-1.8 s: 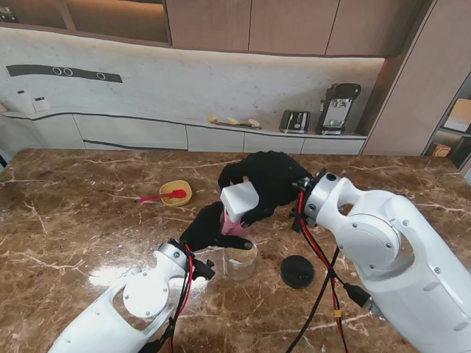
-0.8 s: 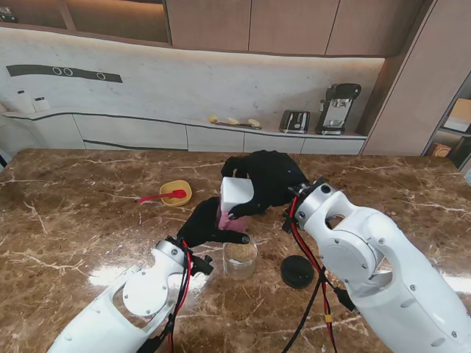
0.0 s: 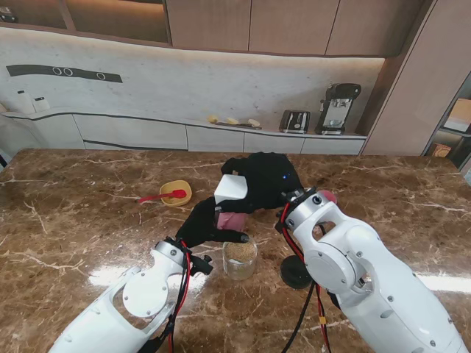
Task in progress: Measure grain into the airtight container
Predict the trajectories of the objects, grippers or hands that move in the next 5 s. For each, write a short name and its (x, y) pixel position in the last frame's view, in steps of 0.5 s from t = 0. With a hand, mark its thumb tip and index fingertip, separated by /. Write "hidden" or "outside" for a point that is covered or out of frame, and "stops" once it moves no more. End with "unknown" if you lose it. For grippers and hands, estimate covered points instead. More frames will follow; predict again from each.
white square lid: (232, 193) (234, 187) (237, 185) stops
right hand: (216, 208)/(225, 172) (216, 201)/(227, 167) (218, 198)/(230, 165) (221, 201)/(231, 167) (221, 205)/(228, 169) (222, 207)/(226, 169) (223, 209)/(225, 166) (223, 208)/(225, 166) (223, 207)/(224, 168) (224, 211)/(223, 161) (225, 214)/(223, 155)

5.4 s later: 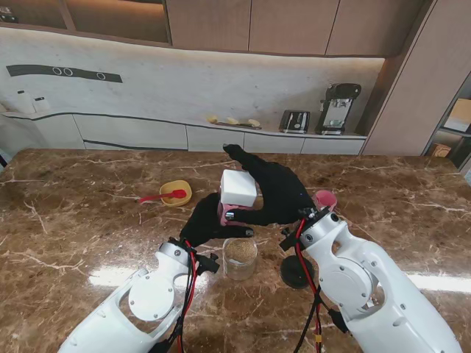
right hand: (227, 215)/(224, 148) (233, 215)/(223, 160) (235, 213)/(222, 171) (235, 210)/(222, 175) (234, 209)/(223, 174) (230, 209)/(224, 173) (226, 206)/(225, 169) (224, 203)/(227, 167) (223, 202)/(226, 163) (227, 203)/(226, 157) (232, 207)/(225, 161)

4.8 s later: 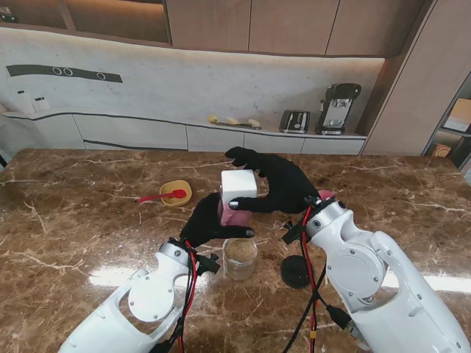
right hand: (230, 204)/(227, 154) (235, 212)/(223, 171) (239, 211)/(220, 170) (239, 212)/(216, 175) (239, 206)/(217, 183) (224, 206)/(214, 167) (242, 211)/(209, 173) (255, 201)/(211, 185) (241, 205)/(209, 180) (225, 202)/(204, 157) (254, 194)/(203, 184)

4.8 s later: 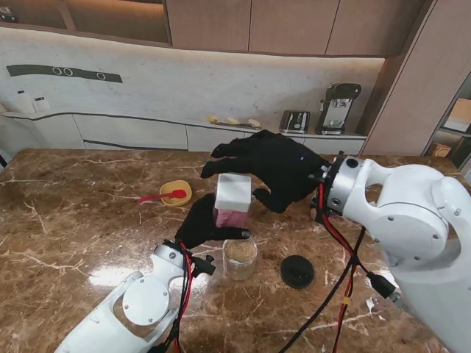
right hand: (255, 193)/(203, 175) (252, 197)/(203, 203) (233, 213)/(208, 185) (245, 208)/(204, 177) (249, 205)/(203, 186) (225, 204)/(211, 182) (226, 202)/(206, 178) (250, 198)/(201, 194) (249, 200)/(209, 204) (236, 208)/(213, 192) (223, 217)/(217, 181)

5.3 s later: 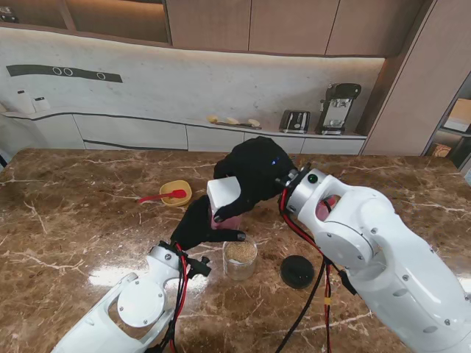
white square lid: (224, 196) (221, 195) (224, 201) (224, 201) (225, 200) (228, 195) (235, 185) (250, 170) (303, 160) (362, 154) (378, 174)
pink square container: (225, 216) (223, 215) (225, 219) (225, 219) (225, 219) (226, 215) (231, 207) (243, 196) (294, 185) (353, 179) (367, 197)
left hand: (244, 236)/(219, 196) (242, 236)/(217, 196) (244, 238)/(219, 198) (245, 239)/(220, 199) (245, 238)/(221, 198) (243, 232)/(223, 195) (239, 226)/(225, 189) (235, 221)/(229, 182) (223, 220)/(222, 182) (209, 218)/(212, 183) (205, 217)/(207, 183)
right hand: (216, 218)/(217, 177) (210, 219)/(216, 176) (223, 228)/(203, 185) (224, 226)/(206, 189) (227, 226)/(210, 189) (229, 221)/(213, 182) (235, 211)/(223, 171) (248, 196)/(239, 155) (297, 183)/(296, 144) (352, 174)/(361, 140) (364, 190)/(380, 162)

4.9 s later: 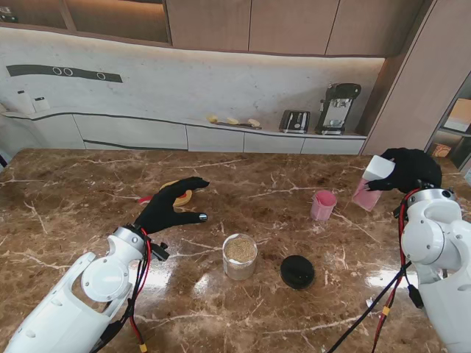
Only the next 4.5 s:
white square lid: (379, 170) (371, 194) (367, 198) (363, 202) (363, 203) (364, 203) (364, 203) hidden (364, 203) (364, 203)
pink square container: (368, 193) (361, 215) (358, 219) (354, 222) stops
left hand: (205, 217)/(208, 183) (205, 218)/(207, 184) (207, 219)/(208, 186) (209, 220)/(210, 188) (209, 221)/(211, 189) (208, 226)/(212, 190) (206, 247)/(214, 202) (207, 268)/(216, 222) (214, 279)/(221, 233) (220, 281)/(226, 235)
right hand: (366, 187)/(381, 158) (358, 207)/(375, 183) (355, 211)/(369, 187) (353, 215)/(362, 190) (351, 219)/(363, 187) (353, 213)/(368, 172) (349, 210)/(360, 164) (324, 239)/(323, 194) (306, 269)/(299, 227) (301, 273)/(292, 235)

